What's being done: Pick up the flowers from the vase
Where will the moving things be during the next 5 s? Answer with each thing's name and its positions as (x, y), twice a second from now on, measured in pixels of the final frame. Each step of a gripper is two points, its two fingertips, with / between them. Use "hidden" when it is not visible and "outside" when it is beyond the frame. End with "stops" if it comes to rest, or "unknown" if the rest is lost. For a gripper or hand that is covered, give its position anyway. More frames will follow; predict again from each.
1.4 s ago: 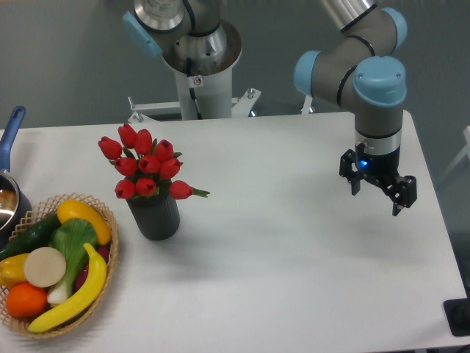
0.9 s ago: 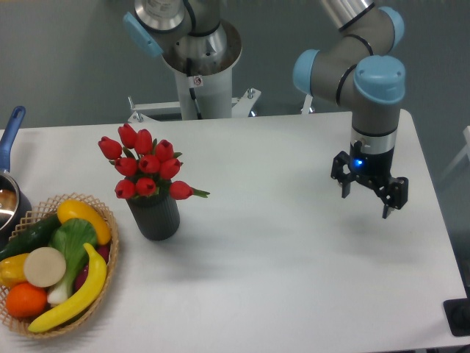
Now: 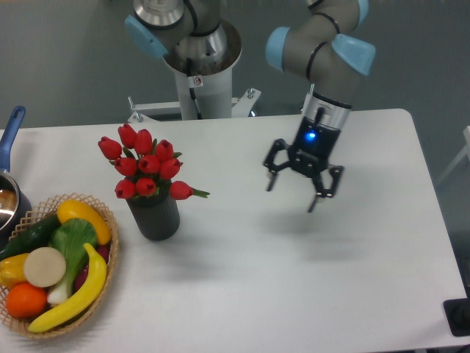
red tulip bouquet: (148, 166) (146, 167) (144, 168) (142, 168) (138, 162) (134, 155) (130, 142) (129, 108) (162, 90) (239, 113) (313, 176)
gripper: (309, 209)/(271, 190) (254, 196)/(217, 172) (204, 188)/(171, 159) (170, 192)/(143, 159) (140, 190)/(125, 169) (134, 180)/(131, 176) (126, 156)/(122, 151) (124, 130)/(118, 123) (146, 116)/(139, 109) (231, 142)/(227, 140) (309, 183)/(304, 182)

